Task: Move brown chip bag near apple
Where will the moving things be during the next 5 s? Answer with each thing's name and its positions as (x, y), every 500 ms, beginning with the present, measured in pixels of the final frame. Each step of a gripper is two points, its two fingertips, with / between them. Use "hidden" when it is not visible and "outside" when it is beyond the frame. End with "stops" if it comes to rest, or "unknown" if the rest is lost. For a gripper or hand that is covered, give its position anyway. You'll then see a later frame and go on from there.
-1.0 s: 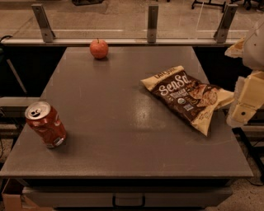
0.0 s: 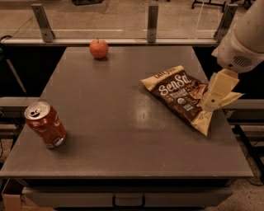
brown chip bag: (189, 97) (189, 97) (190, 97) (192, 95) (197, 89) (195, 79) (184, 76) (167, 62) (153, 55) (146, 55) (141, 56)
robot gripper: (207, 109)/(210, 76) (202, 111)/(207, 84) (201, 113)/(206, 95) (202, 105)/(207, 98) (209, 84)/(213, 86) (210, 69)/(213, 72) (198, 65)/(202, 68) (180, 52)/(184, 55) (166, 46)/(170, 49) (158, 47)/(162, 50) (154, 48)/(157, 51)

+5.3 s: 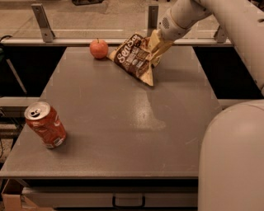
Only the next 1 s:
robot gripper: (151, 49)/(154, 52) (146, 48)/(158, 50) (151, 38)/(160, 39)

